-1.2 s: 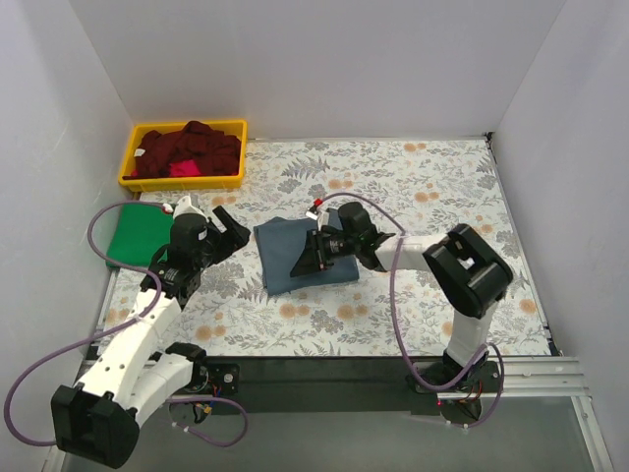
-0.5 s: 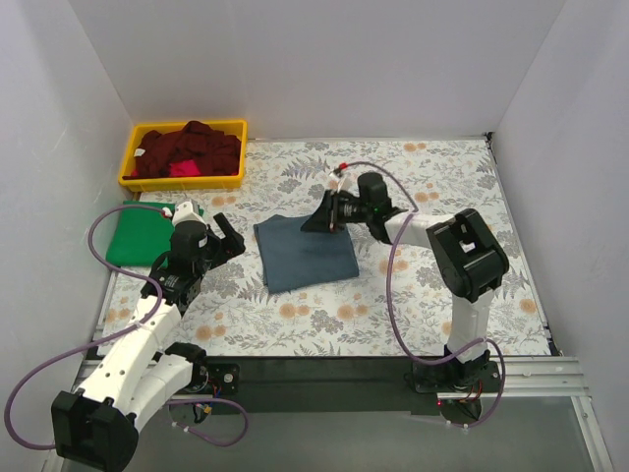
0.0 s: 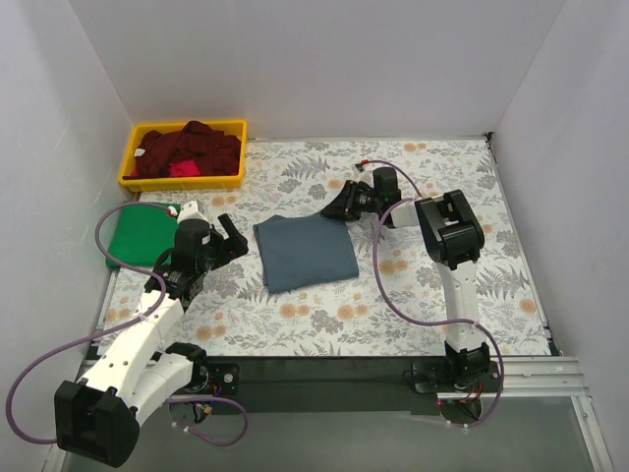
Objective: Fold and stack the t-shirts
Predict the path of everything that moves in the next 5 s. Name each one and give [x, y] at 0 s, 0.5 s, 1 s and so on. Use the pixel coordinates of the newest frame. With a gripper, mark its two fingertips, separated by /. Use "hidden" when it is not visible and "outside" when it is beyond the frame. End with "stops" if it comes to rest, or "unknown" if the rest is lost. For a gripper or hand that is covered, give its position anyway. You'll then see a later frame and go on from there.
folded blue-gray t-shirt: [307, 252] [307, 252] [307, 252] [307, 252] [307, 252] [307, 252] [307, 252] [307, 252] [288, 245] [255, 240] [221, 239]
robot's left gripper: [216, 252]/[245, 239] [221, 253]/[248, 241] [198, 260]/[224, 241] [188, 266]/[215, 242] [199, 267]/[225, 243] [241, 277]/[259, 251] [269, 272]/[284, 245] [273, 264]/[275, 262] [249, 248]/[251, 246] [210, 225]/[213, 225] [180, 212]/[183, 212]
robot's right gripper: [321, 212]/[323, 214] [320, 206]/[330, 206] [270, 285]/[282, 269] [268, 297]/[276, 281] [274, 285]/[274, 285] [279, 273]/[279, 273] [280, 277]/[280, 277] [281, 277]/[281, 277] [291, 286]/[309, 263] [343, 290]/[369, 267] [347, 290]/[374, 268]

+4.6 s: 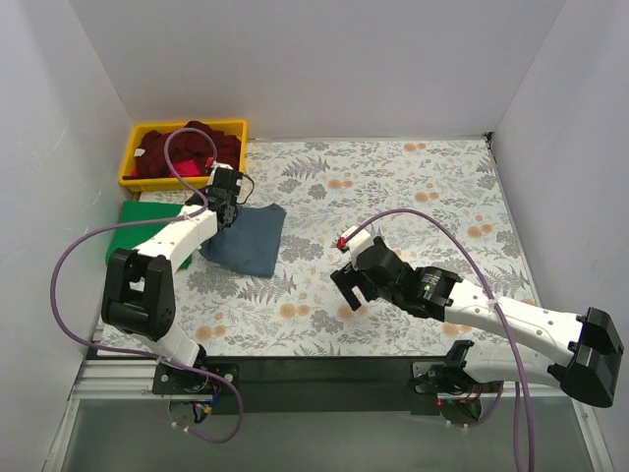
folded blue-gray t-shirt: [245, 239] [212, 237] [187, 227] [177, 224] [173, 229] [166, 228] [161, 229] stops
robot's left gripper: [203, 222]/[206, 222] [175, 206]/[178, 206] [154, 190]/[157, 191] [132, 194]/[136, 194] [126, 211]/[129, 211] [112, 209]/[123, 208] [117, 206]/[145, 196] [191, 191]/[215, 178] [137, 218]/[172, 201] [112, 271]/[145, 252] [113, 267]/[142, 243]
robot's right gripper: [344, 290]/[371, 267] [347, 287]/[375, 266] [336, 267]/[366, 249] [338, 270]/[367, 252] [336, 274]/[365, 256] [335, 276]/[364, 257] [340, 272]/[369, 254] [402, 236]/[440, 232] [467, 231]/[512, 236] [473, 248]/[516, 253] [465, 247]/[507, 251]

